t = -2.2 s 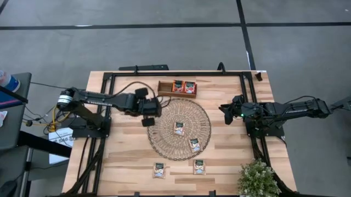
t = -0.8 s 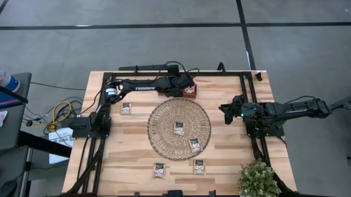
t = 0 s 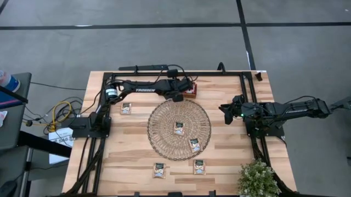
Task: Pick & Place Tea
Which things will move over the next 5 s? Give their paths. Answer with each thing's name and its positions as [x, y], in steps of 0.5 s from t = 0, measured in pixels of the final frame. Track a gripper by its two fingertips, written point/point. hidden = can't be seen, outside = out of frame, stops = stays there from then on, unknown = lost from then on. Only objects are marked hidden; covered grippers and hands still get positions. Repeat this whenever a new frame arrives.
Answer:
robot's left gripper: [178, 82]/[178, 82] [178, 81]/[178, 81] [177, 83]/[177, 83] [178, 83]/[178, 83] [177, 83]/[177, 83] [178, 83]/[178, 83] [179, 84]/[179, 84] [178, 82]/[178, 83] [178, 81]/[178, 84] [175, 73]/[176, 77] [155, 90]/[157, 94]

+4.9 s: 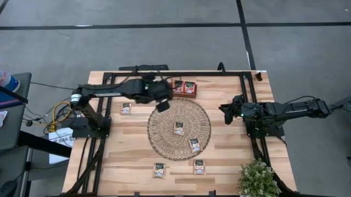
robot's left gripper: [161, 87]/[163, 90] [141, 92]/[143, 96] [132, 106]/[134, 109] [130, 103]/[131, 106] [126, 97]/[128, 100] [131, 103]/[132, 106] [130, 103]/[132, 105] [128, 101]/[130, 104] [128, 105]/[130, 107] [126, 102]/[127, 104] [127, 105]/[128, 108]

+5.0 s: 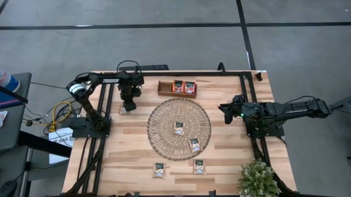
beige tea bag: [125, 108] [126, 108] [126, 108] [131, 102] [140, 91] hidden hidden hidden hidden hidden hidden
robot's left gripper: [127, 105]/[128, 108] [128, 105]/[129, 106] [129, 107]/[129, 107] [132, 98]/[132, 98] [141, 83]/[141, 83] [158, 73]/[158, 73] [168, 77]/[168, 77] stops

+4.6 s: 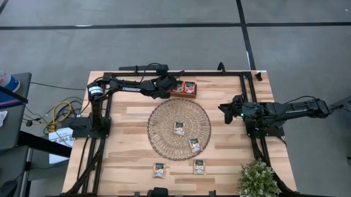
robot's left gripper: [167, 78]/[167, 78] [168, 79]/[168, 79] [168, 79]/[168, 79] [167, 77]/[167, 81] [163, 70]/[164, 74] [145, 101]/[147, 104] [141, 118]/[143, 121] stops
robot's right gripper: [218, 107]/[220, 105] [218, 107]/[220, 105] [218, 107]/[220, 105] [218, 107]/[220, 105] [218, 108]/[219, 107] [212, 110]/[213, 108] [203, 123]/[203, 120] [193, 131]/[193, 128] [199, 145]/[198, 140] [198, 141]/[197, 134] [197, 144]/[196, 139]

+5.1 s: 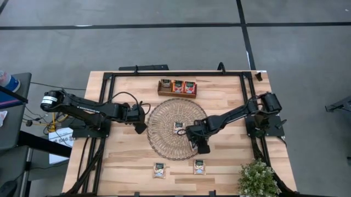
beige tea bag: [195, 145] [195, 146] [195, 146] [196, 147] hidden hidden hidden [168, 108] stops
robot's left gripper: [139, 117]/[141, 120] [139, 117]/[142, 120] [140, 117]/[142, 120] [141, 117]/[143, 120] [146, 119]/[148, 122] [158, 111]/[159, 115] [163, 101]/[165, 105] [164, 103]/[165, 106] [163, 103]/[166, 108] [167, 102]/[169, 107] [168, 102]/[169, 105]
robot's right gripper: [197, 144]/[196, 139] [196, 145]/[195, 140] [196, 144]/[195, 142] [197, 142]/[197, 141] [193, 131]/[193, 131] [185, 113]/[185, 113] [178, 108]/[178, 108] [176, 105]/[176, 105] stops

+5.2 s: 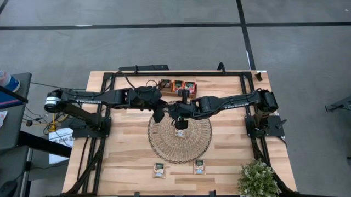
beige tea bag: [167, 108] [167, 108] [167, 108] [167, 107] [167, 104] [166, 90] [166, 83] stops
robot's left gripper: [168, 103]/[169, 105] [168, 105]/[168, 105] [168, 105]/[168, 105] [168, 104]/[168, 104] [166, 99]/[166, 99] [165, 81]/[165, 81] [162, 79]/[162, 79] stops
robot's right gripper: [174, 106]/[174, 106] [174, 106]/[174, 106] [174, 106]/[174, 106] [174, 106]/[174, 106] [179, 108]/[179, 103] [192, 103]/[192, 99] [204, 99]/[205, 95] [210, 100]/[211, 96] stops

